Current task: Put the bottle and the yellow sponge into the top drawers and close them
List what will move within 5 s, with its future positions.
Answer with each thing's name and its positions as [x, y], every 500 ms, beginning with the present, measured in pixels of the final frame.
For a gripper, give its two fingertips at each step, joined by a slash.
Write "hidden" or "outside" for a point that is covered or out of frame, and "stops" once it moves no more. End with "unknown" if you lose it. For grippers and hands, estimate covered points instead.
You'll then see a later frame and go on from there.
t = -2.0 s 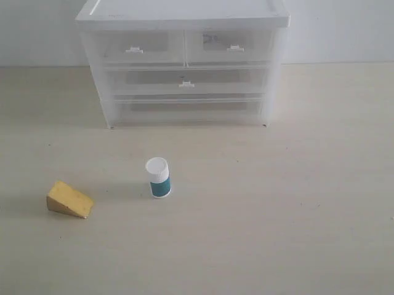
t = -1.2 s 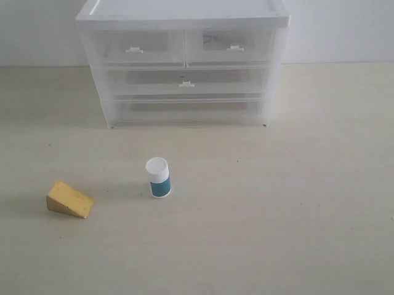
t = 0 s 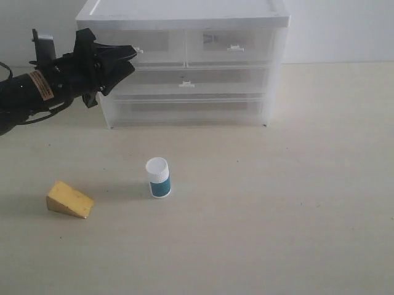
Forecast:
yellow wedge sponge: [70, 200] [70, 200] [70, 200] [70, 200] [70, 200] hidden hidden [51, 175] [79, 31] hidden [113, 117]
small clear plastic drawer: [136, 48] [133, 58] [126, 75] [123, 84] stops
robot's left gripper: [130, 47]/[133, 29] [133, 37]/[133, 34] [124, 92]/[125, 90] [141, 171]/[143, 171] outside outside stops
robot's right gripper: outside outside outside outside [238, 192]/[238, 192] [16, 255]/[64, 195] [43, 229]/[80, 180] [36, 227]/[56, 202] [97, 72]/[118, 59] [92, 83]/[97, 79] [88, 128]/[88, 128]

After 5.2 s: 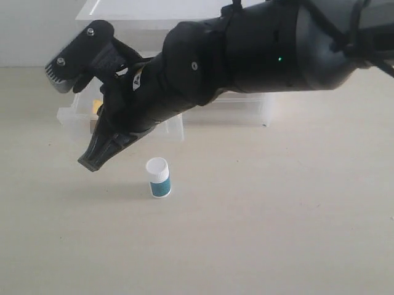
yellow wedge sponge: [113, 117] [117, 94] [120, 72] [124, 50] [124, 46] stops
small clear plastic drawer: [123, 87] [127, 76] [131, 64] [135, 51] [136, 48] stops
small clear plastic drawer: hidden hidden [231, 47] [231, 47] [231, 47] [231, 47] [231, 47] [231, 47] [233, 51] [240, 74] [241, 77]
robot's right gripper: [105, 126]/[105, 126] [109, 115]/[109, 115] [124, 67]/[124, 67] [132, 39]/[132, 39] [186, 6]/[186, 6] [259, 42]/[259, 42] [239, 39]/[242, 68] [239, 44]/[242, 68] [229, 49]/[229, 50] [235, 104]/[235, 105] [154, 188]/[180, 168]

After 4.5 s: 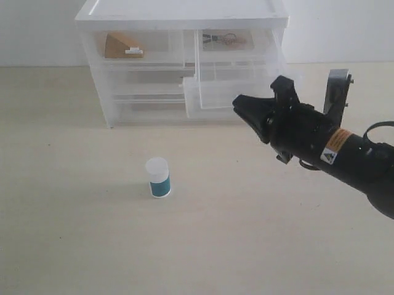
white bottle with teal label: [158, 178] [158, 178] hidden hidden hidden hidden hidden [228, 90] [226, 79] [224, 68] [222, 59]
small clear plastic drawer: [240, 74] [241, 77] [241, 78] [241, 78] [241, 78] [241, 78] [241, 78] [241, 78] [239, 70] [237, 62] [235, 56]
robot's right gripper: [235, 104]/[235, 105] [154, 188]/[180, 168] [148, 192]/[162, 176] [225, 41]/[240, 4] [239, 67]/[240, 25] [238, 34]/outside [273, 45]/[273, 45] [204, 43]/[204, 43] [224, 52]/[224, 52] [225, 79]/[225, 79] [233, 48]/[233, 48]

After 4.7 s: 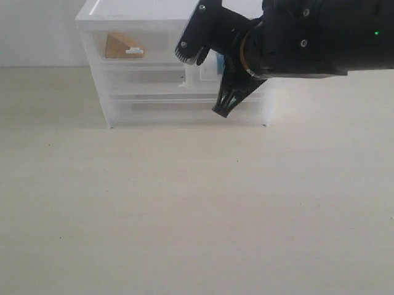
white bottle with teal label: [223, 63] [222, 56] [221, 48] [220, 43] stops
small clear plastic drawer: [236, 59] [234, 54] [232, 50] stops
robot's right gripper: [234, 65]/[234, 65] [233, 43]/[233, 43] [291, 77]/[291, 77] [353, 189]/[353, 188] outside outside outside stops

